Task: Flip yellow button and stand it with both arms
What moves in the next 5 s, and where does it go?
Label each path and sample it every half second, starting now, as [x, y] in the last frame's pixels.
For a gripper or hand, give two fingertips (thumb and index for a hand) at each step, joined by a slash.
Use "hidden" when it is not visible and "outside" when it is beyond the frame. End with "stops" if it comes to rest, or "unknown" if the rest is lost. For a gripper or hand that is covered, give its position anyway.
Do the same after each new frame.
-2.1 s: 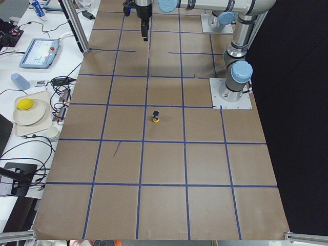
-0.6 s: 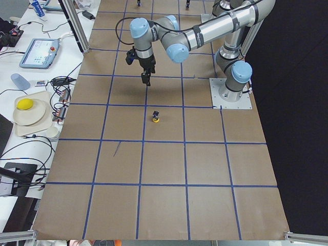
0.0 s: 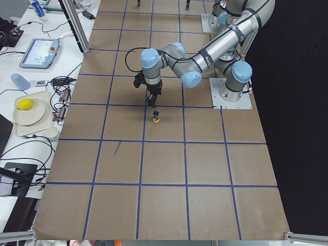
human hand: outside outside outside [6, 5]/[8, 3] [6, 5]/[7, 3] [5, 5]/[7, 3] [5, 5]/[7, 3] [6, 7]/[8, 5] [7, 11]/[10, 9] [5, 22]/[9, 23] [5, 28]/[9, 30]
robot's left gripper: [155, 110]/[160, 98] [154, 118]/[160, 106] [153, 120]/[159, 110] [154, 119]/[159, 111] [153, 112]/[156, 107] [149, 76]/[151, 71] [151, 42]/[151, 35] [151, 13]/[151, 6] [153, 0]/outside stops

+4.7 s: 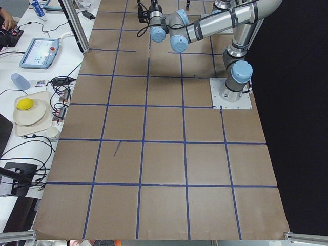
robot's left gripper: outside outside outside outside outside outside [153, 2]/outside [151, 20]/[149, 4] [148, 40]/[147, 26] [146, 44]/[145, 31] [150, 40]/[150, 29]

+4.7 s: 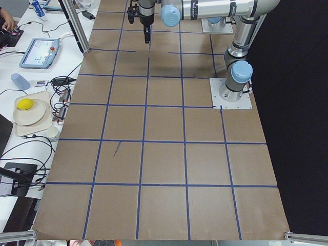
human hand: [4, 27]/[8, 30] [4, 27]/[8, 30] [4, 27]/[8, 30] [4, 27]/[8, 30] [4, 27]/[8, 30] [4, 27]/[9, 30] [4, 27]/[8, 30] [3, 26]/[7, 29] [4, 25]/[8, 28] [11, 24]/[16, 25] [19, 23]/[23, 22]
robot's left gripper: [147, 43]/[147, 32] [153, 38]/[153, 27] [153, 37]/[154, 26] [153, 37]/[153, 26] [153, 37]/[153, 27] stops
robot's right gripper: outside outside outside outside [167, 0]/[165, 1] outside/[163, 1] outside outside outside outside outside

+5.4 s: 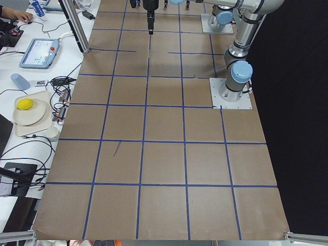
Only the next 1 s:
human hand: [26, 22]/[30, 20] [27, 14]/[31, 12] [28, 6]/[31, 4]

